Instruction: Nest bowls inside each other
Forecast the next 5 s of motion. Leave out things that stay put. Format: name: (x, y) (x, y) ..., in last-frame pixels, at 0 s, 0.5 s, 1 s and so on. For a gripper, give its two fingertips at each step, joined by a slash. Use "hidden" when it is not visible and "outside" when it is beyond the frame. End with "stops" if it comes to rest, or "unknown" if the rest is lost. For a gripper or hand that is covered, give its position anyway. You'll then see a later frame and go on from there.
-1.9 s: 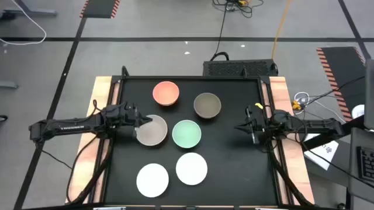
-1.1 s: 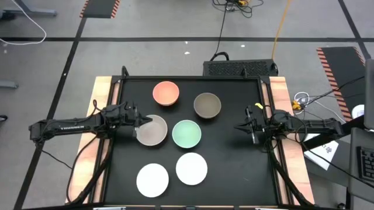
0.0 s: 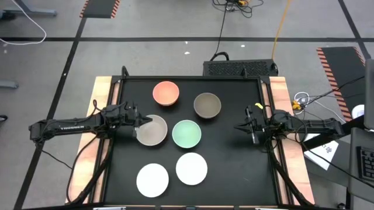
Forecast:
left gripper: (153, 119)/(153, 120) (153, 119)/(153, 120) (153, 119)/(153, 120) (153, 119)/(153, 120) (153, 117)/(153, 118) (151, 115)/(151, 116) (150, 111)/(150, 113) (150, 116)/(150, 118) (149, 119)/(149, 121) stops
right gripper: (234, 127)/(234, 128) (234, 127)/(234, 128) (234, 127)/(234, 128) (234, 127)/(234, 128) (234, 125)/(234, 127) (234, 125)/(234, 127) (234, 125)/(234, 127) (235, 124)/(235, 125) (236, 120)/(236, 121) (236, 114)/(236, 115) (232, 107)/(231, 109)

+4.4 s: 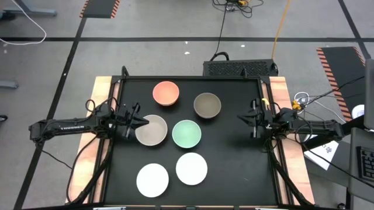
right gripper: (237, 116)/(237, 117) (233, 109)/(232, 110) (229, 102)/(227, 104) (225, 96)/(223, 98) (220, 93)/(221, 96) (216, 89)/(218, 93) (213, 87)/(217, 92) (216, 90)/(221, 95) (214, 94)/(219, 99) (211, 97)/(217, 102) (211, 98)/(217, 103)

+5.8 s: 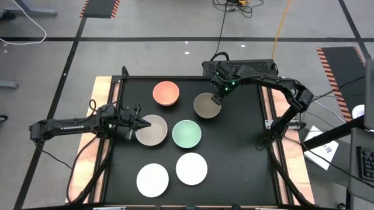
gray-brown bowl: (207, 106) (207, 106) (207, 106) (207, 106) (208, 107) (208, 108) (204, 106) (201, 104) (207, 105) (214, 110) (216, 120)
right gripper: (211, 99)/(218, 103) (209, 101)/(218, 105) (209, 101)/(218, 105) (210, 101)/(217, 104) (212, 101)/(215, 102) (212, 99)/(213, 99) (208, 96)/(209, 96) (204, 93)/(205, 92) (210, 93)/(211, 91) (219, 97)/(219, 96) (220, 107)/(220, 106)

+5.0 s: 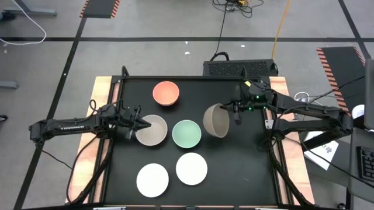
gray-brown bowl: (216, 120) (210, 125) (203, 125) (195, 125) (192, 127) (190, 130) (188, 131) (191, 131) (195, 130) stops
mint green bowl: (186, 134) (186, 134) (186, 134) (186, 134) (186, 134) (186, 134) (186, 134) (187, 134) (193, 134) stops
right gripper: (220, 107)/(220, 106) (213, 111)/(214, 109) (204, 111)/(205, 110) (195, 112)/(196, 110) (191, 114)/(192, 112) (188, 117)/(189, 115) (186, 119)/(187, 117) (190, 120)/(191, 118) (194, 120)/(195, 118) (195, 121)/(196, 119) (196, 123)/(197, 120)

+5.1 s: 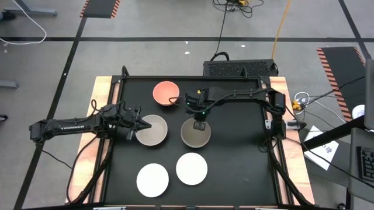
right gripper: (196, 123)/(197, 121) (197, 123)/(198, 120) (197, 124)/(198, 119) (197, 123)/(199, 116) (199, 120)/(199, 111) (200, 116)/(199, 107) (208, 114)/(208, 103) (221, 114)/(221, 108) (233, 117)/(233, 116) (240, 123)/(240, 122) (240, 127)/(240, 126)

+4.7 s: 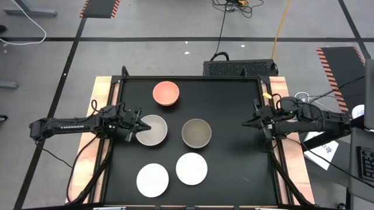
left gripper: (151, 128)/(151, 129) (151, 128)/(151, 129) (151, 127)/(151, 128) (150, 112)/(150, 117) (147, 97)/(150, 107) (150, 88)/(154, 99) (154, 80)/(160, 88) (153, 87)/(161, 85) (154, 91)/(163, 85) (153, 93)/(163, 87) (153, 94)/(162, 89)
right gripper: (241, 125)/(241, 124) (239, 128)/(239, 127) (237, 131)/(237, 130) (236, 131)/(236, 130) (236, 131)/(236, 130) (235, 131)/(235, 130) stops

